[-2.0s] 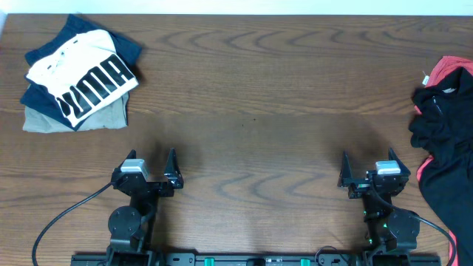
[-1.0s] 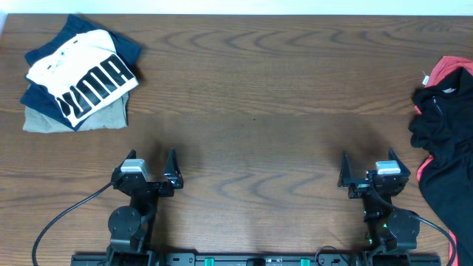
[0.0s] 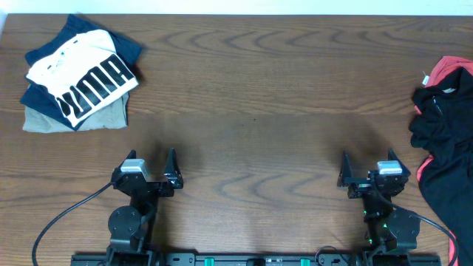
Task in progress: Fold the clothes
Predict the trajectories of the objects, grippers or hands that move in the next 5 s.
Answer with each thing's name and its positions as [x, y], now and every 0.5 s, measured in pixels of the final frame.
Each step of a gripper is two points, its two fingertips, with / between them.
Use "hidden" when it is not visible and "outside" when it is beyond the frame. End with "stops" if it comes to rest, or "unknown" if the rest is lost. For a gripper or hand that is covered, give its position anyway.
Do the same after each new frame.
black shirt: [451, 148] [451, 148] [451, 148] [451, 148] [451, 148] [451, 148] [451, 148] [451, 148] [451, 148] [451, 148] [449, 138]
left gripper: [133, 150]/[173, 149] [134, 150]/[174, 148] [133, 144]/[173, 142] stops
right gripper: [344, 151]/[390, 149] [345, 151]/[390, 149] [351, 137]/[393, 136] [365, 109]/[405, 111] [393, 109]/[427, 118] [403, 115]/[433, 125] [410, 111]/[439, 121] [417, 107]/[445, 117] [416, 109]/[442, 120] [409, 117]/[435, 127] [433, 98]/[447, 103]

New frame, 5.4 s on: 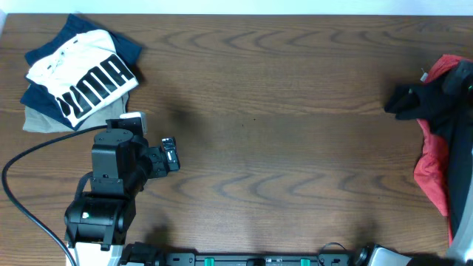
black shirt: [448, 129] [398, 134] [357, 150] [360, 150] [361, 150] [361, 150] [349, 155] [331, 162] [312, 170] [299, 172] [299, 172]
left gripper: [133, 141]/[172, 139] [133, 141]/[172, 139] [133, 141]/[172, 139] [157, 133]/[192, 142] [207, 133]/[230, 153] [257, 140]/[276, 164] [260, 150]/[275, 171] [232, 161]/[242, 174] [204, 172]/[208, 178] [184, 170]/[198, 202] [190, 168]/[203, 197]
right gripper: [452, 83]/[457, 84] [383, 75]/[387, 78] [307, 96]/[336, 90] [346, 100]/[383, 100] [351, 103]/[387, 104] [352, 104]/[387, 106] [353, 105]/[389, 107] [355, 105]/[391, 107] [357, 105]/[393, 107] [345, 103]/[380, 105] [321, 103]/[350, 103]

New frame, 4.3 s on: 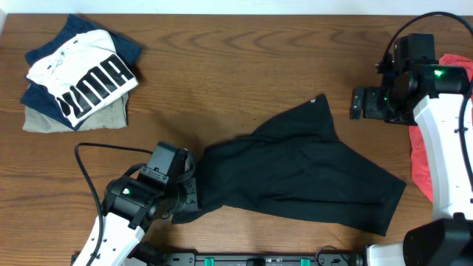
black shirt: [299, 172] [299, 172] [299, 172] [300, 168] [300, 153] [301, 138] stops
left gripper: [183, 171]/[197, 204] [188, 169]/[202, 199] [193, 166]/[207, 194] [197, 162]/[210, 191] [199, 159]/[213, 188] [200, 156]/[215, 184] [202, 153]/[217, 182] [203, 151]/[218, 180] stops
right gripper: [353, 103]/[389, 106] [329, 103]/[360, 104] [311, 103]/[334, 102] [309, 99]/[323, 97] [303, 87]/[326, 83] [298, 75]/[329, 70] [307, 98]/[339, 93] [319, 125]/[351, 122] [328, 144]/[359, 143] [326, 140]/[357, 139] [324, 136]/[356, 136]

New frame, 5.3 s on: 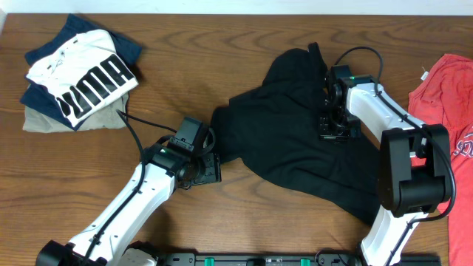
black shirt: [302, 136] [306, 134] [312, 132] [313, 131] [315, 131] [317, 129] [321, 125] [324, 121] stops
right gripper: [323, 134]/[355, 134] [339, 122]/[371, 124] [358, 108]/[389, 112] [360, 118]/[383, 122] [363, 127]/[377, 131] [368, 136]/[376, 140] [384, 141]/[396, 148] [399, 145]/[415, 156] [409, 147]/[428, 160] [410, 144]/[430, 158] [410, 142]/[431, 156]

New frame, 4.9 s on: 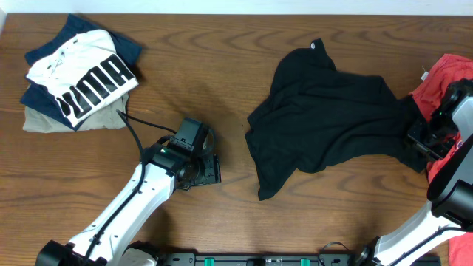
black shirt: [327, 119] [327, 119] [327, 120] [327, 120] [327, 121] [327, 122] [321, 120] [303, 114] [290, 105] [292, 86] [294, 66]
left gripper: [205, 151]/[220, 180] [205, 151]/[220, 180] [205, 151]/[220, 180] [205, 151]/[220, 180] [227, 147]/[240, 175] [252, 147]/[263, 176] [249, 141]/[258, 165] [204, 114]/[208, 128] [168, 87]/[169, 93] [170, 57]/[171, 62] [172, 26]/[174, 31]
right gripper: [411, 142]/[432, 156] [408, 142]/[430, 156] [409, 143]/[433, 158] [409, 144]/[435, 159] [415, 144]/[443, 160] [418, 144]/[448, 161] [418, 139]/[442, 154] [416, 125]/[428, 135] [415, 108]/[417, 112] [418, 73]/[421, 77] [422, 38]/[424, 43]

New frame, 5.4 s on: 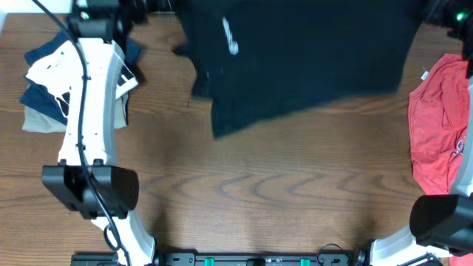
black shirt: [296, 50] [287, 66] [281, 86] [280, 121] [281, 123] [283, 115] [285, 109] [286, 108] stops
left gripper: [174, 2]/[176, 7] [179, 58]/[180, 62] [183, 116]/[185, 120] [191, 184]/[194, 184] [195, 177]/[198, 177] [199, 150]/[200, 153] [201, 128]/[202, 133] [208, 127]/[208, 132] [214, 128]/[214, 132] [215, 127]/[216, 135] [222, 122]/[224, 146]
right gripper: [424, 10]/[427, 15] [409, 62]/[412, 66] [395, 114]/[398, 117] [388, 166]/[391, 169] [385, 167]/[389, 171] [383, 155]/[387, 160] [382, 146]/[386, 150] [384, 140]/[387, 144] [385, 131]/[391, 138] [385, 123]/[404, 142] [384, 142]/[399, 155]

